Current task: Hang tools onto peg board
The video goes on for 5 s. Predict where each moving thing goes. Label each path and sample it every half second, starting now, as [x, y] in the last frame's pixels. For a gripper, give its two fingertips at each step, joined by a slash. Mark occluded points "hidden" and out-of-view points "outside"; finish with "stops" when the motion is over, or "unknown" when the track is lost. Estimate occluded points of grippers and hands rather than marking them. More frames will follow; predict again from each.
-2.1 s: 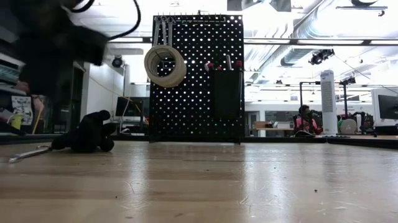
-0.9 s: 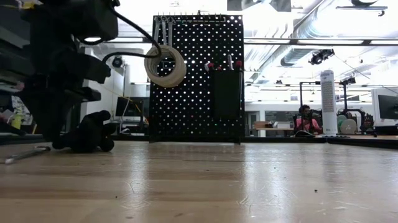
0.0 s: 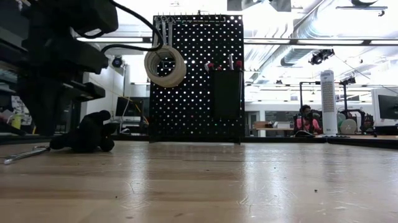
silver wrench: [27, 154] [27, 154] [27, 154] [28, 155] [27, 154] [46, 152] [104, 149] [176, 150] [220, 151] stops
black work gloves with yellow trim: [86, 134] [86, 134] [86, 134] [86, 134] [86, 134] [88, 134] [100, 135] [118, 135] [131, 135] [134, 135] [134, 135]
robot's left gripper: [50, 122]/[50, 122] [50, 131]/[50, 131] [42, 130]/[42, 130] [49, 136]/[49, 136] [46, 131]/[46, 131] [54, 137]/[54, 137] [64, 156]/[64, 156] [154, 164]/[154, 164] [176, 153]/[176, 153] [178, 152]/[178, 152] [179, 150]/[179, 150]
robot's right gripper: outside outside outside outside outside/[268, 0] outside/[269, 1] [268, 5]/[273, 10] [266, 55]/[266, 63] [242, 111]/[245, 121] [249, 138]/[235, 136] [262, 179]/[255, 173]

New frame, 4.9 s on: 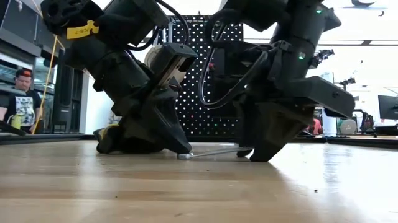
silver wrench: [223, 151] hidden hidden hidden [175, 10] [173, 23] [173, 29] [175, 33] stops
robot's left gripper: [179, 151]/[179, 151] [175, 85]/[175, 85] outside outside outside outside outside outside [115, 27]/[116, 24] [132, 85]/[118, 85] [138, 126]/[117, 128]
robot's right gripper: [260, 177]/[247, 168] [270, 159]/[270, 159] [225, 56]/[225, 56] outside [166, 14]/[166, 14] [169, 24]/[169, 24] [171, 29]/[173, 31] [173, 25]/[182, 36] [185, 11]/[194, 22] outside/[221, 3] outside/[231, 5]

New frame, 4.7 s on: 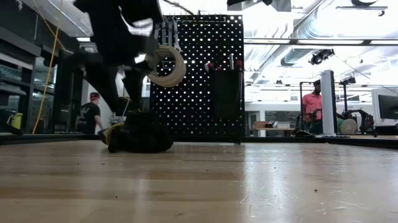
black work gloves with yellow trim: [137, 134] [140, 134] [170, 98] [211, 29] [213, 17] [219, 38] [223, 35] [230, 43] [246, 70] [264, 102] [282, 133]
robot's left gripper: [139, 98]/[121, 100] [135, 141]/[113, 143] [143, 146]/[142, 146] [223, 0]/outside [227, 14]/[227, 13] [222, 37]/[223, 36] [225, 36]/[232, 30] [224, 45]/[235, 38] [223, 51]/[235, 45] [222, 47]/[234, 42] [212, 4]/outside
robot's right gripper: outside/[227, 4] outside/[234, 7] outside/[263, 7] outside outside outside outside outside outside [277, 19]/[277, 19] [295, 43]/[298, 43]

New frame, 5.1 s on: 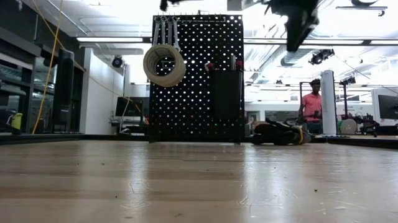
black work gloves with yellow trim: [282, 133] [282, 133] [282, 133] [282, 133] [282, 133] [286, 130] [296, 124] [307, 117] [270, 54] [231, 31] [228, 44]
robot's right gripper: [289, 52]/[293, 52] [275, 107]/[273, 105] [279, 122]/[276, 120] [278, 101]/[277, 100] [305, 111]/[303, 111] [286, 131]/[280, 127] [291, 153]/[286, 150] [312, 145]/[312, 145] [258, 58]/[259, 58] [222, 35]/[222, 36] [221, 55]/[225, 59]

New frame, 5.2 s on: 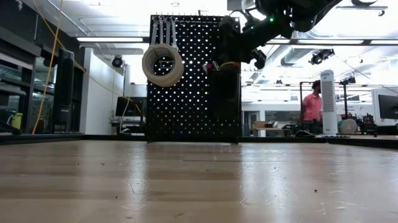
black work gloves with yellow trim: [228, 47] [227, 49] [225, 51] [221, 56] stops
robot's left gripper: outside outside outside outside outside [136, 19]/[136, 19] [118, 32]/[118, 32] [118, 32]/[118, 32] [118, 33]/[118, 33] [111, 37]/[111, 37] [109, 55]/[109, 55]
robot's right gripper: [220, 53]/[228, 60] [218, 44]/[226, 55] [219, 59]/[229, 69] [221, 45]/[231, 55] [240, 31]/[247, 40] [265, 19]/[265, 19] [275, 18]/[275, 18] [262, 51]/[262, 51] [285, 75]/[285, 75] [337, 150]/[337, 150] [313, 66]/[313, 66]

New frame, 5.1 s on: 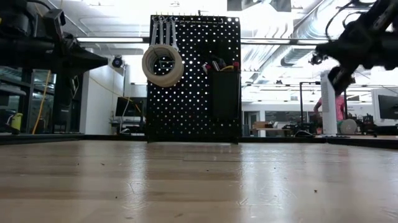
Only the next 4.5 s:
robot's left gripper: [109, 55]/[109, 55] [110, 58]/[110, 58] [110, 58]/[110, 58] [110, 58]/[110, 58] [110, 58]/[110, 58] [101, 45]/[101, 45] [96, 41]/[96, 41] stops
robot's right gripper: [315, 53]/[315, 53] [322, 36]/[322, 36] [318, 50]/[318, 50] [315, 53]/[315, 53] stops

